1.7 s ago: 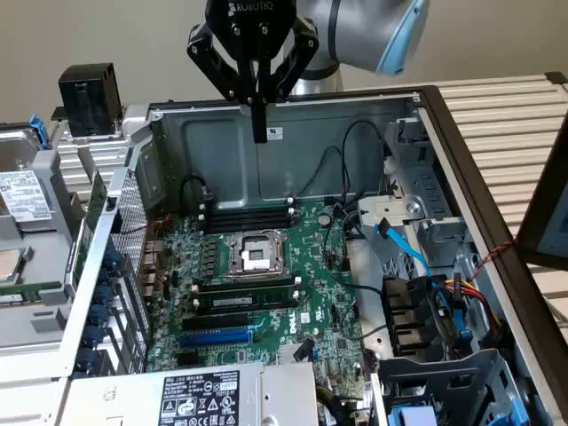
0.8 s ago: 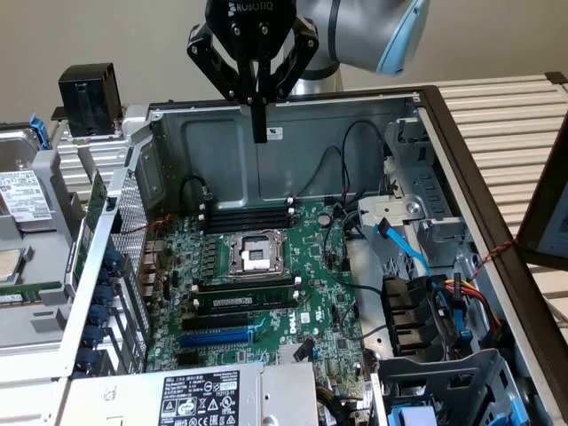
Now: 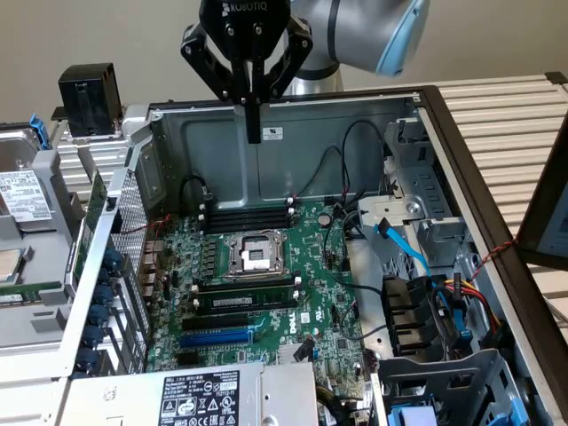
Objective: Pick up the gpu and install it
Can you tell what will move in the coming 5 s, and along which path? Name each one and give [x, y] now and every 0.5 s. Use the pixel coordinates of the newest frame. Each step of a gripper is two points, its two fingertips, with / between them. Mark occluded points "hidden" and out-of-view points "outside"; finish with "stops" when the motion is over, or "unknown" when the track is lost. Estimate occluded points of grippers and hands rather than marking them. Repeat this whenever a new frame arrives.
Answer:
gripper: [278, 151]/[277, 151] [252, 153]/[251, 153] [226, 156]/[226, 156] [202, 156]/[202, 156] [179, 156]/[178, 156] [155, 163]/[154, 163] [131, 170]/[131, 170] [107, 175]/[106, 175] [83, 180]/[83, 180] [60, 185]/[59, 185] [36, 190]/[36, 190]

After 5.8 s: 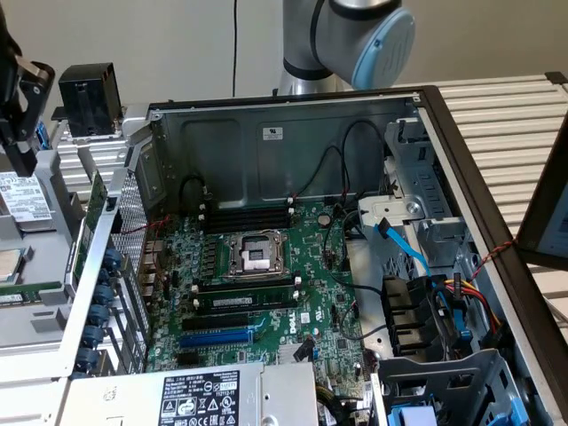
gripper: [1, 191]/outside outside outside outside outside outside outside outside outside outside [5, 183]/outside

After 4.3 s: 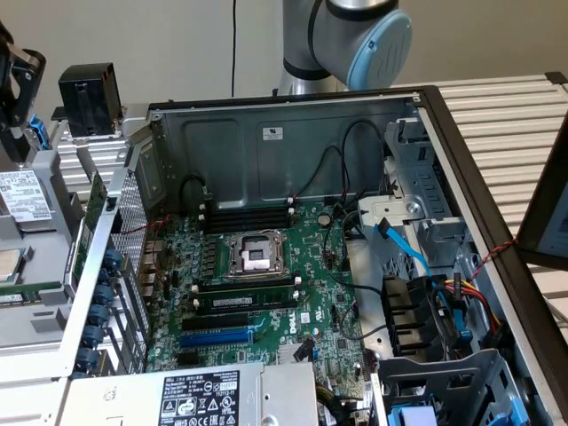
gripper: outside [3, 181]/outside [8, 186]/outside [12, 187]/outside [15, 188]/outside [15, 191]/outside [18, 200]/outside [22, 208]/outside [22, 215]/outside [26, 219]/outside [32, 219]/[0, 222]

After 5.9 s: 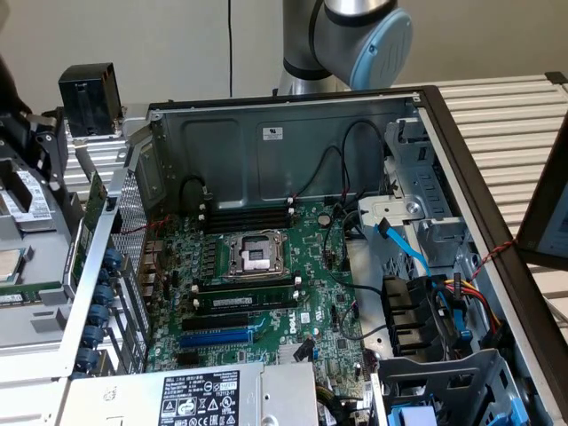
gripper: [39, 228]/[0, 231] [41, 234]/[2, 238] [42, 241]/[3, 245] [44, 247]/[6, 252] [61, 249]/[23, 253] [64, 250]/[28, 254] [67, 254]/[31, 259] [69, 260]/[33, 264] [71, 265]/[36, 269] stops

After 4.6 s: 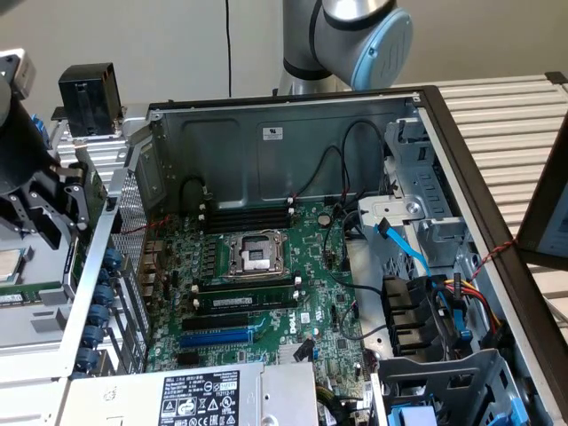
gripper: [72, 267]/[36, 271] [73, 269]/[38, 273] [79, 269]/[44, 274] [80, 269]/[45, 273] [81, 271]/[46, 275] [81, 275]/[48, 279] [81, 277]/[55, 280] [82, 278]/[56, 281] [82, 281]/[58, 283] [78, 281]/[64, 283] [78, 281]/[64, 283]

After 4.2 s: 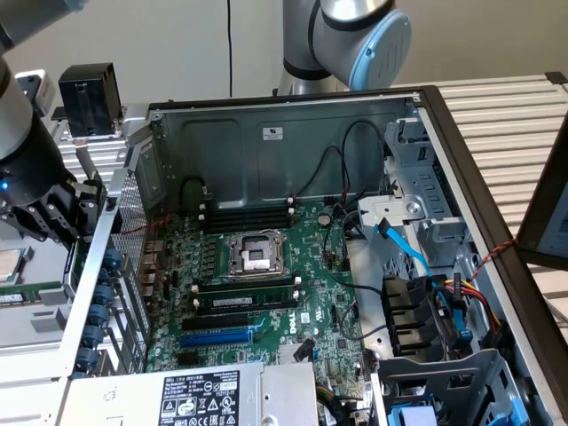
green graphics card: [85, 233] [85, 233] [85, 233] [82, 226] [78, 217] [75, 209] [71, 201] [65, 185] [58, 170] [54, 155] [52, 141]
gripper: [80, 281]/[62, 283] [78, 281]/[64, 283] [78, 281]/[64, 283] [75, 277]/[60, 278] [70, 268]/[55, 269] [64, 257]/[49, 258] [57, 243]/[42, 245] [50, 229]/[34, 231] [40, 214]/[24, 215] [31, 198]/[14, 199] [26, 179]/[9, 181]

